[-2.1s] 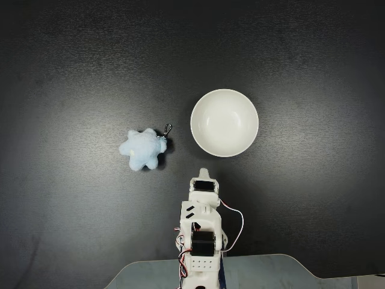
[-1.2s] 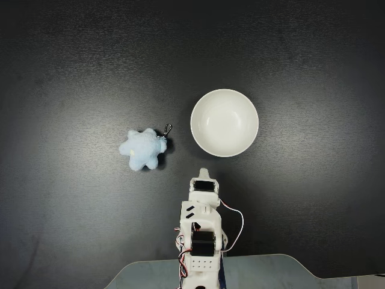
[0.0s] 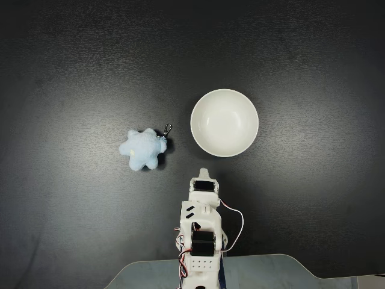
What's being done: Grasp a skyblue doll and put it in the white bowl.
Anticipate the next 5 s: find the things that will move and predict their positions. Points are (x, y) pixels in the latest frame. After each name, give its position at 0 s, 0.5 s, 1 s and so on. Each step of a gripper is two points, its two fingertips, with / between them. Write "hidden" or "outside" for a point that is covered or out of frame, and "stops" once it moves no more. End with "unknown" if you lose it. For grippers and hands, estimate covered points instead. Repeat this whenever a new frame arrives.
white robot gripper: (203, 169)/(204, 172) (203, 169)/(204, 172) (204, 154)/(205, 157) (204, 121)/(206, 124) (184, 137)/(186, 140) (153, 172)/(156, 175) (146, 165)/(154, 173) (113, 137)/(153, 170) (115, 134)/(152, 168) (117, 131)/(152, 166) (121, 134)/(154, 166)

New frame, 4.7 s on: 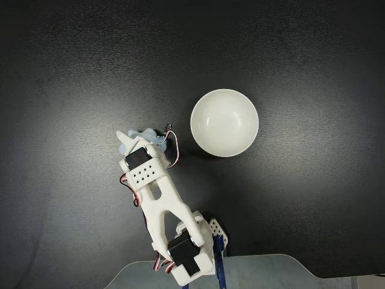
sky-blue plush doll: (143, 149) (143, 149) (144, 148) (143, 148) (144, 148) (125, 117) (162, 121) (199, 125) (227, 127) (221, 124) (219, 121)
white robot gripper: (117, 131)/(152, 166) (123, 135)/(156, 166) (115, 132)/(151, 161) (117, 134)/(150, 161) (141, 147)/(148, 156) (115, 112)/(125, 123) (156, 114)/(162, 125) (197, 115)/(199, 128) (227, 116)/(227, 129) (219, 113)/(221, 125) (218, 108)/(220, 122)

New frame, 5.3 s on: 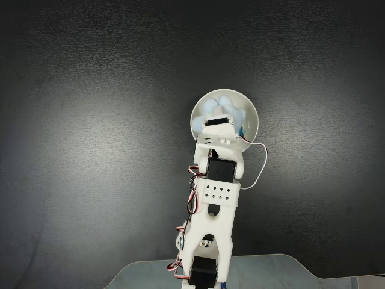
white robot gripper: (217, 107)/(220, 122) (215, 92)/(220, 122) (206, 107)/(213, 133) (186, 164)/(196, 159) (188, 156)/(189, 157) (192, 159)/(193, 161) (195, 160)/(196, 163) (197, 163)/(197, 166) (198, 166)/(199, 169) stops

